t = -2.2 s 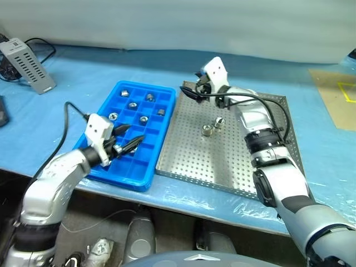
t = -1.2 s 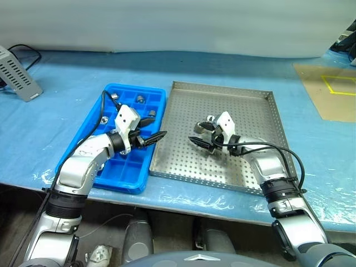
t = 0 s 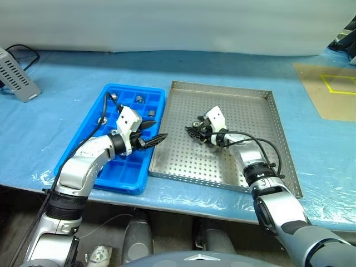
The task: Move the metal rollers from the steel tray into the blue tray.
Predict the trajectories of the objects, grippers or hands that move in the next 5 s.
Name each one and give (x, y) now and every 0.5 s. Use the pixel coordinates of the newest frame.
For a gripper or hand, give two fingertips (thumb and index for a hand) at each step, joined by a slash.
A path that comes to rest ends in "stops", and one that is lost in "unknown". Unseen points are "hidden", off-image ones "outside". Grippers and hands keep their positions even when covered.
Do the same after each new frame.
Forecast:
metal roller: (196, 127) (173, 129) (138, 134) (136, 136) (144, 137) (142, 138) (131, 142) (133, 141) (133, 140) (132, 140) (137, 140)
metal roller: hidden hidden (210, 117) (213, 118) (217, 118) (215, 119) (204, 120) (207, 117) (204, 116) (202, 116) (176, 123)
metal roller: hidden hidden (82, 149) hidden hidden hidden (75, 151) (75, 135) (122, 118) (170, 118) (174, 117)
left gripper: (156, 122)/(168, 134) (131, 118)/(143, 130) (94, 112)/(109, 124) (99, 120)/(114, 132) (115, 124)/(128, 136) (154, 110)/(166, 121) (175, 99)/(187, 108) (174, 97)/(187, 106) (173, 94)/(187, 103) (172, 92)/(186, 101) (144, 99)/(158, 109)
right gripper: (185, 127)/(197, 117) (162, 133)/(170, 124) (127, 140)/(133, 130) (124, 142)/(130, 127) (131, 137)/(139, 118) (179, 88)/(196, 80) (197, 110)/(210, 109) (194, 113)/(206, 112) (194, 115)/(204, 112) (195, 115)/(203, 112) (169, 125)/(177, 118)
human hand: outside outside outside outside outside (36, 141)/(45, 140) (71, 156)/(79, 148) (70, 138)/(78, 132) (116, 115)/(122, 110) (162, 111)/(169, 108) outside

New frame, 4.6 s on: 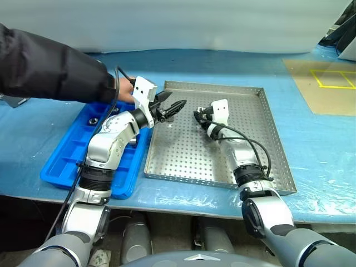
metal roller: (132, 141) (138, 139) (144, 138) (150, 136) hidden hidden hidden (134, 140) (134, 140) (132, 141) (130, 143)
metal roller: (201, 113) (169, 125) (138, 137) (132, 154) (123, 159) (130, 169) (125, 174) (121, 178) (121, 179) (120, 179) (118, 181)
metal roller: (170, 118) (175, 117) (180, 116) (185, 116) (185, 116) (186, 117) (176, 118) (170, 118) (169, 117) (167, 117) (165, 117)
left gripper: (172, 92)/(187, 100) (136, 101)/(151, 112) (100, 109)/(116, 123) (96, 110)/(110, 125) (106, 111)/(120, 125) (110, 109)/(124, 123) (143, 104)/(157, 115) (163, 102)/(176, 111) (161, 108)/(165, 116) (166, 113)/(162, 120) (165, 114)/(162, 122)
right gripper: (194, 112)/(202, 109) (163, 128)/(171, 120) (133, 144)/(139, 130) (127, 162)/(133, 148) (118, 167)/(124, 154) (118, 165)/(125, 151) (153, 126)/(163, 117) (181, 102)/(193, 98) (184, 111)/(197, 108) (185, 114)/(199, 112) (184, 115)/(199, 113)

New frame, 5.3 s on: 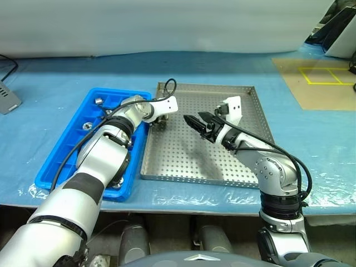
metal roller: (128, 144) (129, 144) (131, 143) (132, 142) (129, 143) (127, 144) (127, 144) (127, 144) (131, 142) (141, 138) (148, 137)
metal roller: (117, 182) (117, 183) (118, 182) (119, 181) (117, 182) (116, 183) (115, 183) (115, 184) (118, 183) (126, 177) (133, 173)
metal roller: (164, 117) (165, 115) (166, 114) (166, 115) (165, 117) (163, 118) (162, 119) (164, 116) (153, 116) (112, 127) (90, 142)
left gripper: (164, 114)/(160, 122) (164, 102)/(167, 112) (165, 103)/(166, 113) (165, 111)/(162, 120) (165, 113)/(162, 123) (165, 115)/(162, 124) (164, 116)/(162, 124) (167, 111)/(167, 120) (155, 108)/(159, 119) (111, 118)/(119, 128) (88, 134)/(99, 142)
right gripper: (183, 115)/(198, 112) (181, 111)/(196, 109) (179, 113)/(193, 110) (181, 116)/(195, 113) (181, 117)/(195, 114) (181, 117)/(195, 114) (180, 116)/(194, 113) (179, 114)/(193, 111) (169, 115)/(181, 109) (146, 121)/(154, 108) (135, 129)/(139, 112)

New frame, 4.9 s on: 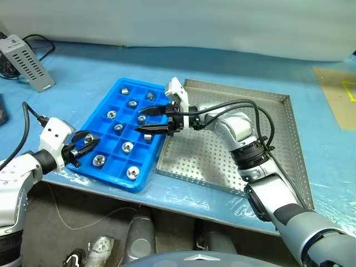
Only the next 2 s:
metal roller: (92, 140) (84, 150) (76, 150) (84, 156) (86, 155)
left gripper: (90, 131)/(100, 140) (82, 142)/(94, 150) (73, 142)/(85, 149) (88, 124)/(100, 130) (96, 116)/(106, 123)
right gripper: (134, 129)/(139, 112) (137, 131)/(141, 113) (138, 131)/(142, 114) (138, 131)/(143, 114) (141, 132)/(146, 115)

